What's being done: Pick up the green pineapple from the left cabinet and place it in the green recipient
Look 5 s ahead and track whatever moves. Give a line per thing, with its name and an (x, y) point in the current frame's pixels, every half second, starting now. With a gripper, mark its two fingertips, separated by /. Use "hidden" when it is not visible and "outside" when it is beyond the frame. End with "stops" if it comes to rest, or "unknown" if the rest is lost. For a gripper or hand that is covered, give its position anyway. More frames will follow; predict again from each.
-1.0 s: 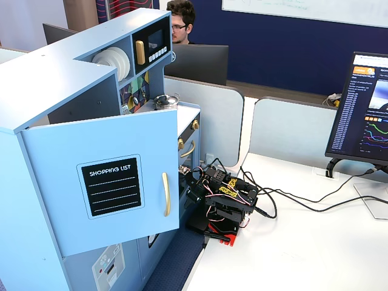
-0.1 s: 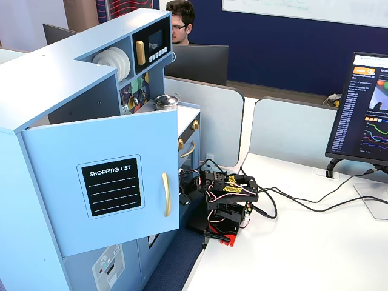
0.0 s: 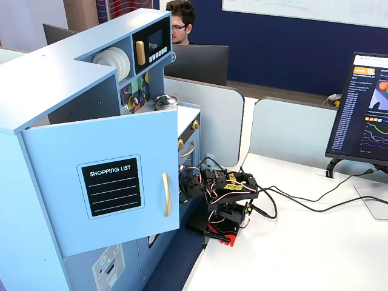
black robot gripper: (149, 198)/(149, 193) (141, 188)/(142, 182) (130, 191)/(131, 177) (120, 193)/(121, 177) (110, 195)/(112, 178) (105, 195)/(106, 181) (101, 196)/(102, 186) (109, 191)/(109, 183) (130, 171)/(130, 163) (142, 136)/(143, 129) (132, 119)/(135, 114)

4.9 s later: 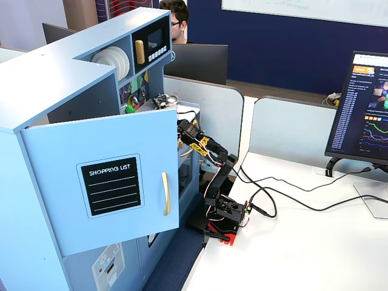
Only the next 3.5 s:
black robot gripper: (131, 118)/(133, 113) (137, 124)/(140, 117) (143, 129)/(147, 121) (150, 135)/(153, 125) (157, 170)/(159, 164) (163, 193)/(165, 190) stops

